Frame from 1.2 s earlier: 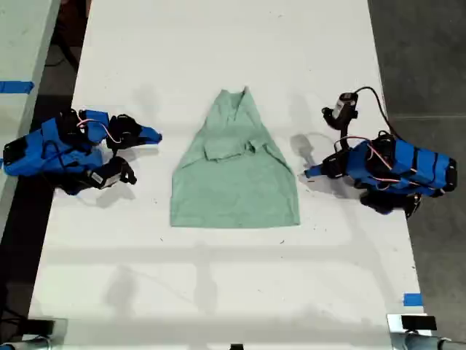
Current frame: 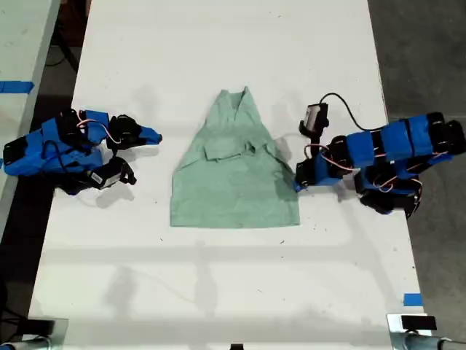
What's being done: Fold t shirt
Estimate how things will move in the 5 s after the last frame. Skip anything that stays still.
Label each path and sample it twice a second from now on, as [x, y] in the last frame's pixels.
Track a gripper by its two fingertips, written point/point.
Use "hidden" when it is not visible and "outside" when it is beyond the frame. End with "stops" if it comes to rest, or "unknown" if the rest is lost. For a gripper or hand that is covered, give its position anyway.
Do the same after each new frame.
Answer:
green t-shirt: [234, 173] [234, 173] [234, 173] [237, 173] [234, 173] [229, 173] [226, 173] stops
robot's right gripper: [298, 186]/[297, 186] [297, 200]/[278, 197] [300, 202]/[283, 199] [298, 199]/[298, 199] [276, 187]/[276, 187] [238, 199]/[237, 199] [250, 195]/[237, 197] [305, 181]/[305, 181] [316, 178]/[316, 178] [312, 174]/[312, 174] [312, 174]/[312, 174]

